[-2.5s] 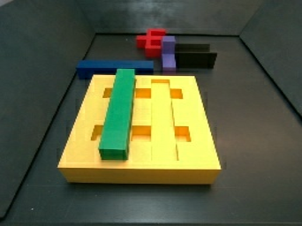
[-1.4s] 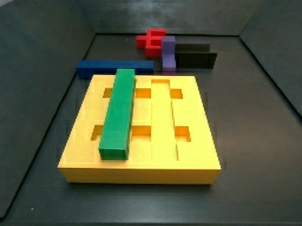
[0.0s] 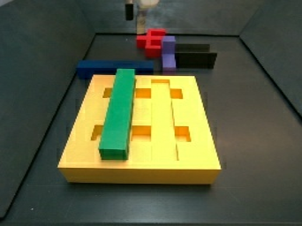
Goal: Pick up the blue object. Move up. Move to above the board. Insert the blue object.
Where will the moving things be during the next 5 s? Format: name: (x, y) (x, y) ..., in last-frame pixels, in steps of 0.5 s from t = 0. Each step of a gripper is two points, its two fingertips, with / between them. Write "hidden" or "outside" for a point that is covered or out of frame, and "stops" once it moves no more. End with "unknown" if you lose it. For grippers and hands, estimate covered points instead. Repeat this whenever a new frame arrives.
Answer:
blue rectangular bar: (115, 69) (115, 69) (115, 69) (115, 69) (116, 68) (116, 67) (115, 66) (114, 65) (112, 53) (107, 16) hidden
robot gripper: (141, 33)/(129, 20) (124, 49)/(120, 34) (116, 64)/(116, 49) (115, 76)/(116, 60) (110, 77)/(112, 67) (109, 76)/(111, 68) (108, 73)/(110, 66) (107, 72)/(109, 65) (105, 59)/(107, 51) (99, 23)/(102, 17) outside

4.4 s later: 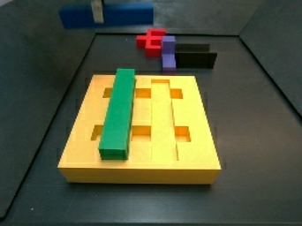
blue rectangular bar: (107, 16) hidden hidden hidden hidden hidden hidden (163, 18) (176, 58) (175, 92) (170, 106)
robot gripper: (99, 23)/(102, 17) outside outside outside outside outside outside outside (157, 62)/(192, 62) (159, 98)/(189, 98) (155, 110)/(183, 110)

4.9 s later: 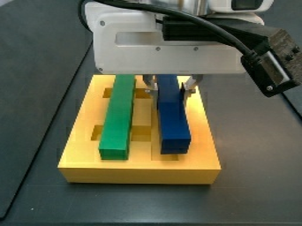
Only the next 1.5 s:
blue rectangular bar: (171, 105) (168, 109) (165, 113) (164, 116)
robot gripper: (156, 109)/(184, 109) (153, 114)/(181, 114) (150, 117)/(177, 117) (150, 121)/(177, 121)

